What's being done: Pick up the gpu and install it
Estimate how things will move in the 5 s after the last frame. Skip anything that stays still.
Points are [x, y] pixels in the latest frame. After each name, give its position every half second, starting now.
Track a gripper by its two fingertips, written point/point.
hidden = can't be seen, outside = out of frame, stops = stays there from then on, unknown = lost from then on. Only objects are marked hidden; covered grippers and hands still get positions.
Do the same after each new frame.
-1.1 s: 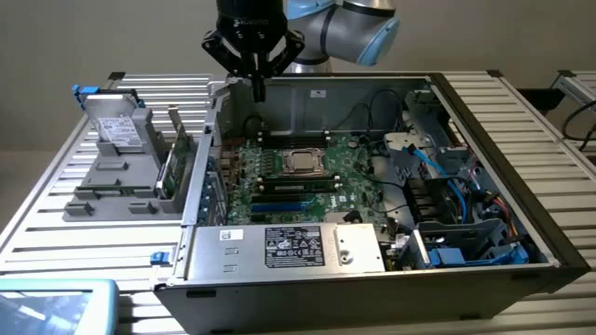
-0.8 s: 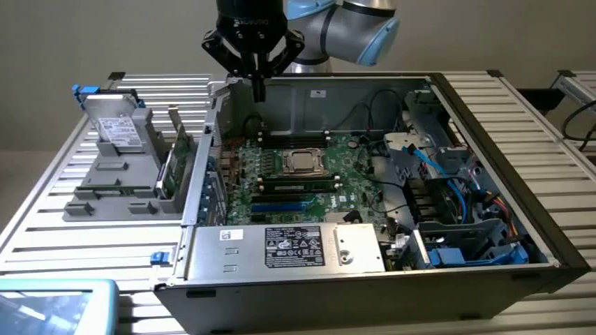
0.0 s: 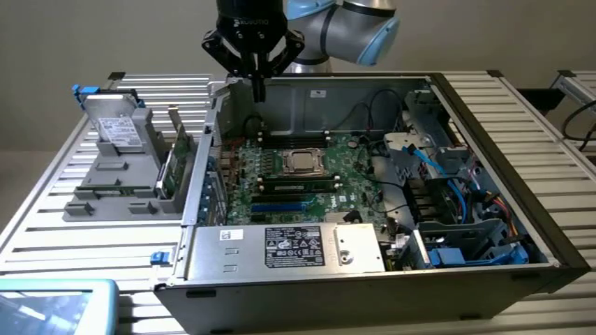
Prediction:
gripper: [259, 96]/[258, 96] [256, 96]/[255, 96] [242, 97]/[240, 97] [226, 97]/[225, 97] [210, 97]/[209, 97] [194, 98]/[193, 98] [178, 99]/[177, 99] [162, 99]/[161, 99] [149, 100]/[148, 100] [141, 101]/[140, 101] [139, 102]/[138, 102]

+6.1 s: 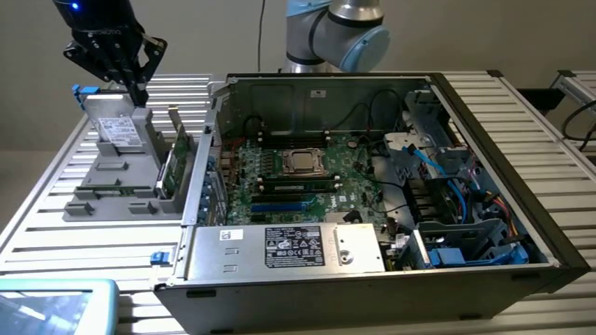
gripper: [141, 100]/[140, 100] [141, 100]/[139, 100] [141, 100]/[139, 100] [141, 100]/[139, 100] [141, 100]/[139, 100] [146, 100]/[134, 100] [149, 103]/[134, 103] [151, 108]/[136, 108] [155, 112]/[135, 112] [157, 117]/[137, 117] [158, 122]/[139, 122]

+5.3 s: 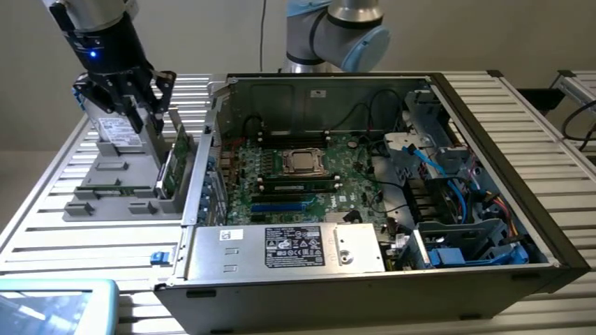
gripper: [158, 126]/[139, 127] [159, 134]/[140, 134] [160, 139]/[141, 139] [165, 143]/[141, 144] [167, 146]/[144, 146] [169, 149]/[146, 149] [171, 152]/[148, 153] [171, 152]/[149, 153] [172, 152]/[150, 153] [172, 154]/[150, 155] [174, 156]/[152, 157]

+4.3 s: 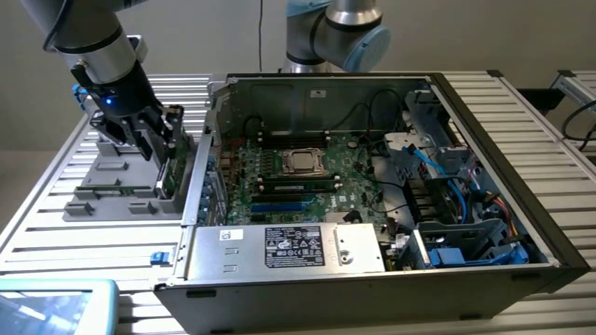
gripper: [171, 153]/[149, 154] [173, 155]/[151, 156] [175, 157]/[153, 158] [176, 159]/[155, 160] [177, 160]/[156, 161] [178, 163]/[158, 164] [179, 164]/[159, 165] [180, 164]/[159, 165] [180, 164]/[160, 165] [178, 165]/[163, 166] [176, 165]/[166, 166]

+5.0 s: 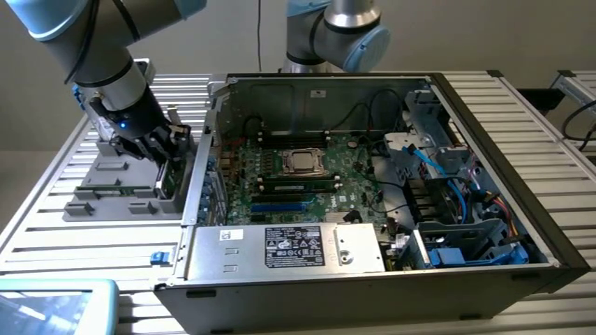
green graphics card: [173, 161] [172, 159] [169, 154] [166, 147] [161, 139] [157, 130] [152, 121] [148, 113] [144, 101] [145, 91] [154, 87]
gripper: [176, 165]/[166, 166] [176, 165]/[166, 165] [173, 159]/[163, 159] [170, 150]/[159, 151] [166, 142]/[155, 142] [161, 132]/[150, 133] [156, 122]/[145, 123] [153, 111]/[141, 112] [149, 99]/[136, 99] [148, 87]/[135, 87] [158, 82]/[145, 83]

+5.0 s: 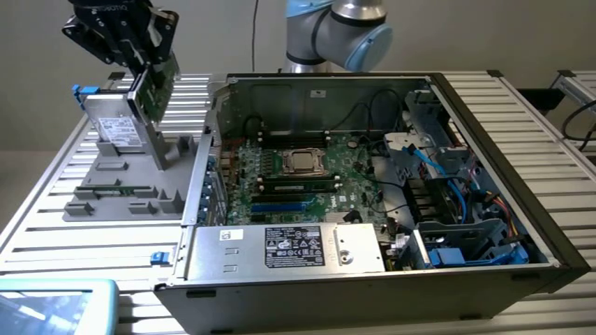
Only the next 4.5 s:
green graphics card: [154, 87] [164, 87] [173, 87] [180, 87] [186, 87] [190, 85] [193, 78] [204, 75] [217, 73] [233, 73]
gripper: [158, 82]/[145, 83] [169, 80]/[156, 81] [178, 80]/[165, 81] [186, 80]/[173, 81] [192, 80]/[179, 80] [193, 80]/[180, 80] [199, 71]/[186, 70] [210, 66]/[196, 66] [223, 66]/[209, 65] [239, 66]/[226, 65]

